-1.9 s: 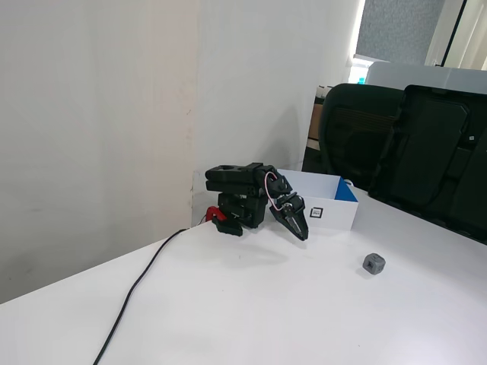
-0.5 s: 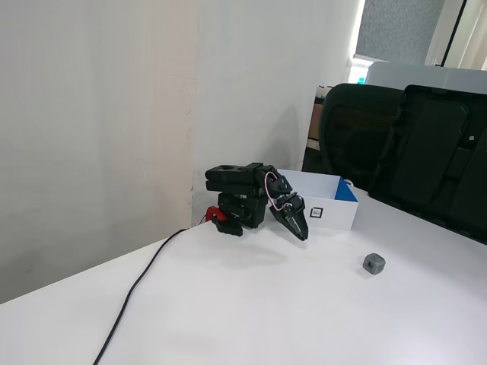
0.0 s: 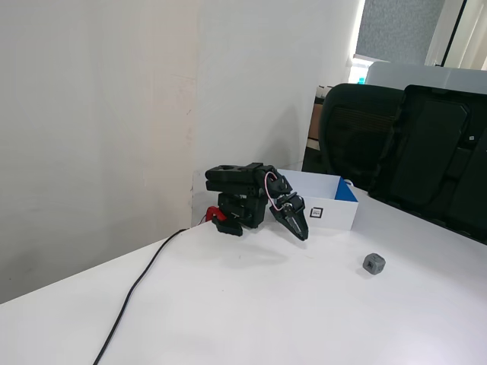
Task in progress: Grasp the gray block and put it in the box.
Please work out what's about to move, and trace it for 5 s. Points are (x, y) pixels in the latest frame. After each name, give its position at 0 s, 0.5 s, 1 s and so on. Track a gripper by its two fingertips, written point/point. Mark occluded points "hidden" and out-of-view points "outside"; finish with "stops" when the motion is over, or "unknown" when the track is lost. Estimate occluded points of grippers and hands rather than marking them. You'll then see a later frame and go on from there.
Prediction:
gripper: (304, 240)/(307, 238) (304, 239)/(308, 237) (305, 239)/(309, 236) (309, 235)/(313, 233) (312, 229)/(319, 225) (314, 225)/(323, 219) (314, 224)/(323, 218) (321, 227)/(329, 221) (332, 236)/(339, 228) (342, 240)/(349, 231) (355, 243)/(361, 233)

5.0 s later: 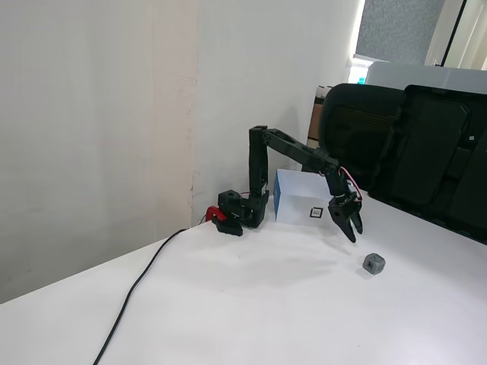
gray block: (374, 264) (374, 264) (374, 264) (374, 264) (375, 266) (375, 268) (376, 269) (372, 272) (367, 270) (359, 249) (351, 227)
gripper: (355, 243)/(361, 233) (361, 247)/(368, 239) (365, 255)/(373, 246) (367, 260)/(376, 252) (369, 264)/(378, 255) (369, 268)/(381, 258) (365, 276)/(379, 268) (364, 278)/(378, 270) (361, 275)/(377, 268) (351, 254)/(368, 247) (345, 232)/(359, 225)

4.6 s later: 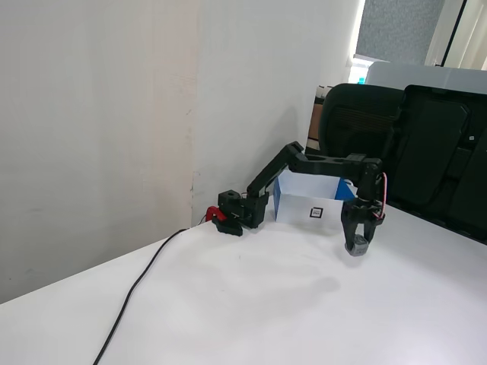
gray block: (357, 245) (350, 223) (343, 200) (336, 178) (322, 165) (312, 161) hidden hidden hidden hidden hidden
gripper: (349, 249)/(367, 243) (343, 227)/(357, 221) (338, 205)/(347, 199) (332, 182)/(338, 176) (319, 170)/(327, 165) (309, 168)/(318, 164) (314, 173)/(324, 169) (325, 179)/(331, 175) (321, 196)/(325, 193) (309, 210)/(313, 207) (311, 223)/(315, 220)

